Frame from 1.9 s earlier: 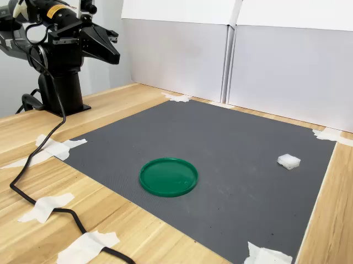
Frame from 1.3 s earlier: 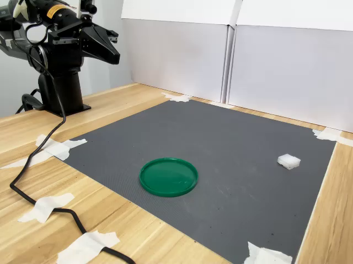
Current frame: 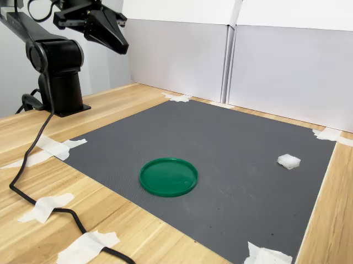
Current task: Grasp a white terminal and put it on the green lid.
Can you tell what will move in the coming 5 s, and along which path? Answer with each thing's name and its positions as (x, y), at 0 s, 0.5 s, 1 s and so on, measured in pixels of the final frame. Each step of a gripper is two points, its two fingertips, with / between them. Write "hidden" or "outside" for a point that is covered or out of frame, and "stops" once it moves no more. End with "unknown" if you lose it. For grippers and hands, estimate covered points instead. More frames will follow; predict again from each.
white terminal block: (289, 162) (289, 162) (289, 162) (289, 162) (289, 162) (289, 162) (289, 162) (289, 162) (289, 162) (287, 156) (281, 141)
black robot gripper: (125, 50)/(127, 49) (153, 52)/(156, 50) (188, 62)/(186, 61) (248, 61)/(231, 58) (295, 64)/(270, 61) (302, 117)/(278, 105) (304, 148)/(283, 131) (305, 163)/(285, 144) (302, 168)/(283, 149) (295, 163)/(280, 147) (285, 148)/(276, 138)

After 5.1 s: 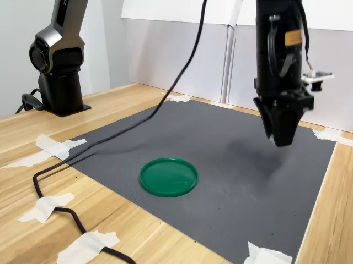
white terminal block: (280, 138) (250, 68) (202, 92) (173, 142) (166, 159) (157, 169) stops
black robot gripper: (283, 145)/(275, 136) (253, 74)/(246, 69) (200, 97)/(201, 90) (170, 148)/(173, 137) (165, 164)/(167, 151) (159, 171)/(162, 154) outside outside outside outside (115, 56)/(117, 54)

